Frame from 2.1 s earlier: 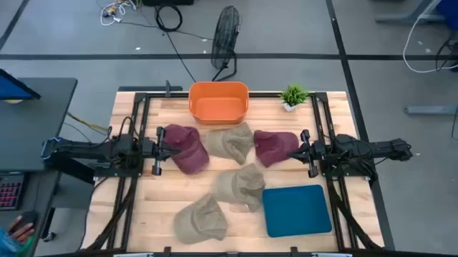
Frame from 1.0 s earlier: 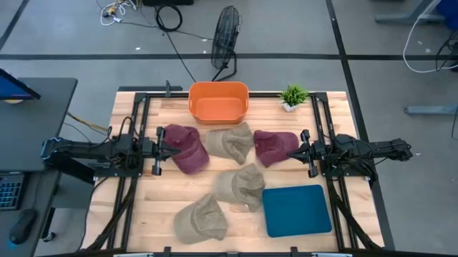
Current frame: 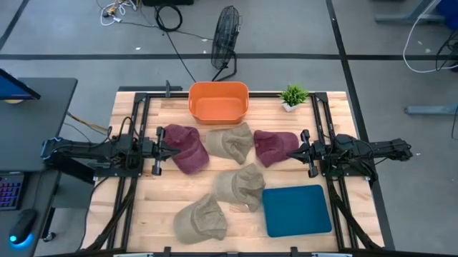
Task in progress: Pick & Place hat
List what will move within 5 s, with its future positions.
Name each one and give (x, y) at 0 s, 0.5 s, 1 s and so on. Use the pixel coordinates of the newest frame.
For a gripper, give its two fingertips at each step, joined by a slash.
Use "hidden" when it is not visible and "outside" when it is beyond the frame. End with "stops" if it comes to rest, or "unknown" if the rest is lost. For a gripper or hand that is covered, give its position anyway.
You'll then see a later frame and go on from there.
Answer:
robot's left gripper: (181, 151)/(181, 152) (181, 148)/(181, 148) (179, 144)/(178, 145) (173, 131)/(173, 131) (176, 123)/(176, 125) (180, 124)/(183, 130) (171, 127)/(176, 131) (167, 125)/(173, 128) (165, 130)/(170, 134) (168, 132)/(168, 132) (167, 123)/(170, 127)
robot's right gripper: (287, 155)/(287, 154) (287, 155)/(287, 154) (287, 154)/(287, 153) (297, 133)/(297, 132) (309, 122)/(309, 122) (285, 137)/(285, 130) (272, 135)/(274, 125) stops

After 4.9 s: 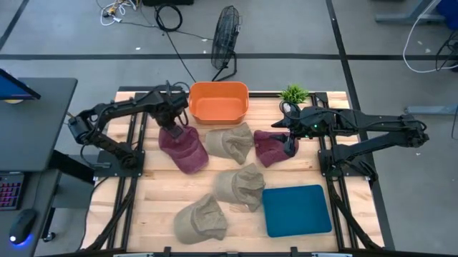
maroon cap: (184, 148) (184, 148) (183, 148) (179, 144) (185, 127) (208, 100) (217, 93) (221, 101) (219, 102) stops
robot's left gripper: (167, 125)/(169, 127) (169, 119)/(174, 128) (170, 129)/(172, 133) (163, 130)/(163, 130) (179, 113)/(179, 114) (203, 85)/(203, 85) (222, 86)/(222, 86) (212, 94)/(214, 94) (209, 99)/(211, 101) (204, 94)/(207, 96) (204, 94)/(209, 99)

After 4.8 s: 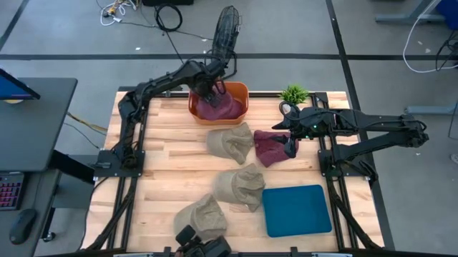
maroon cap: (276, 147) (276, 147) (276, 147) (276, 147) (276, 147) (276, 147) (276, 147) (276, 147) (273, 142) (254, 123) (236, 104)
robot's left gripper: (204, 96)/(209, 100) (205, 82)/(210, 87) (209, 114)/(209, 114) (205, 113)/(205, 113) (202, 114)/(202, 114) (205, 103)/(205, 103) (206, 83)/(208, 85) (198, 82)/(203, 89) (197, 81)/(201, 85) (190, 77)/(191, 78) (191, 76)/(191, 76)
robot's right gripper: (270, 138)/(272, 128) (270, 138)/(272, 128) (270, 138)/(272, 128) (270, 138)/(272, 128) (270, 138)/(272, 128) (273, 140)/(276, 131) (276, 138)/(282, 131) (275, 137)/(281, 131) (278, 136)/(278, 136) (269, 115)/(269, 115) (240, 83)/(241, 83)

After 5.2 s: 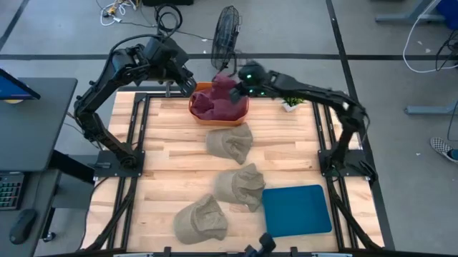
robot's left gripper: (192, 75)/(192, 75) (192, 75)/(192, 75) (191, 76)/(191, 76) (183, 83)/(185, 85) (169, 97)/(173, 101) (189, 131)/(192, 134) (192, 135)/(196, 137) stops
robot's right gripper: (236, 87)/(236, 87) (233, 100)/(234, 100) (232, 97)/(236, 94) (243, 102)/(247, 95) (251, 127)/(253, 119) (238, 144)/(239, 136) (234, 144)/(236, 136) (228, 142)/(229, 138) (224, 144)/(222, 137) (225, 144)/(223, 133) (226, 143)/(225, 142)

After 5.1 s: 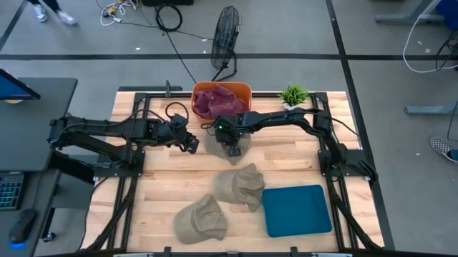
beige cap: (228, 143) (240, 144) (278, 179) (287, 193) (296, 208) (298, 201) stops
blue tray: (296, 211) (296, 211) (296, 211) (296, 211) (296, 211) (298, 201) stops
robot's right gripper: (226, 143)/(225, 142) (239, 140)/(239, 140) (277, 170)/(277, 170) (293, 207)/(293, 207) (298, 200)/(298, 200) (297, 200)/(297, 199) (301, 206)/(298, 200) (284, 200)/(279, 192) (242, 186)/(241, 178) (239, 185)/(240, 178) (239, 185)/(239, 184)

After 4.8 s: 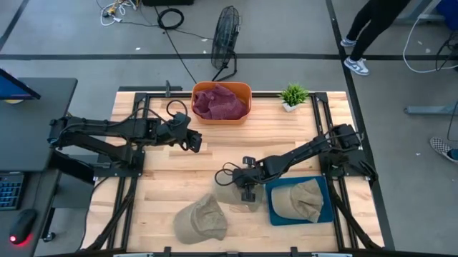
beige cap: (240, 188) (233, 196) (233, 195) (233, 194) (240, 188) (267, 190) (291, 195) (294, 198) (295, 200) stops
robot's right gripper: (239, 183)/(239, 182) (234, 188)/(234, 186) (238, 198)/(237, 187) (238, 195)/(237, 186) (239, 188)/(239, 188) (282, 179)/(282, 179) (303, 194)/(303, 194) (298, 203)/(298, 203) (300, 204)/(300, 202) (301, 218)/(301, 209) (294, 207)/(293, 196)

